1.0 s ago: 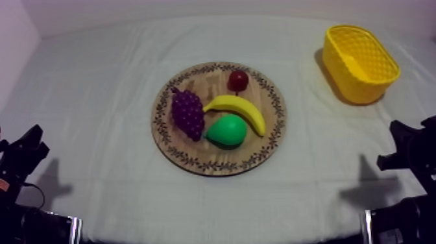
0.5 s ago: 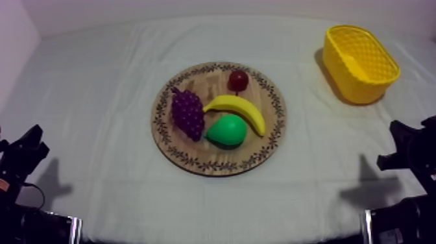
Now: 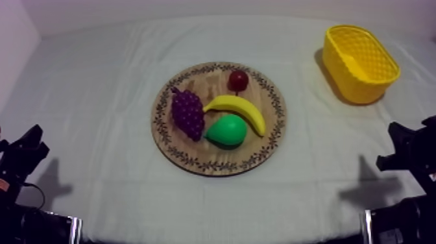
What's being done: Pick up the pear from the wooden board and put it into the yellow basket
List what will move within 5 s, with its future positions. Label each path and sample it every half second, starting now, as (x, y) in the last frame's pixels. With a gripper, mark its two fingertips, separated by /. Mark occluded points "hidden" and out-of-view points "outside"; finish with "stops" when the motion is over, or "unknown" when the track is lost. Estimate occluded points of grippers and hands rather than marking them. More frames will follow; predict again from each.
green pear: (227, 130) (227, 130) (227, 130) (227, 130) (227, 130) (227, 130) (227, 130) (227, 130) (224, 123) (232, 82) (298, 24)
robot's right gripper: (393, 125)/(394, 125) (393, 125)/(394, 125) (408, 93)/(409, 93) (391, 36)/(391, 36) (317, 66)/(317, 66) (273, 90)/(280, 71) (249, 115)/(263, 73) (229, 133)/(242, 93) (223, 133)/(234, 102) (235, 93)/(246, 68) (292, 7)/outside

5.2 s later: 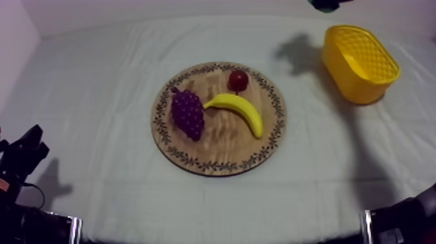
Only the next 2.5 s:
green pear: (324, 1) (341, 45) (352, 67) (354, 73) stops
robot's right gripper: (315, 6)/outside (332, 34)/(358, 29) (348, 39)/(378, 37) (380, 41)/(388, 40) (386, 107)/(387, 107) (389, 130)/(389, 130)

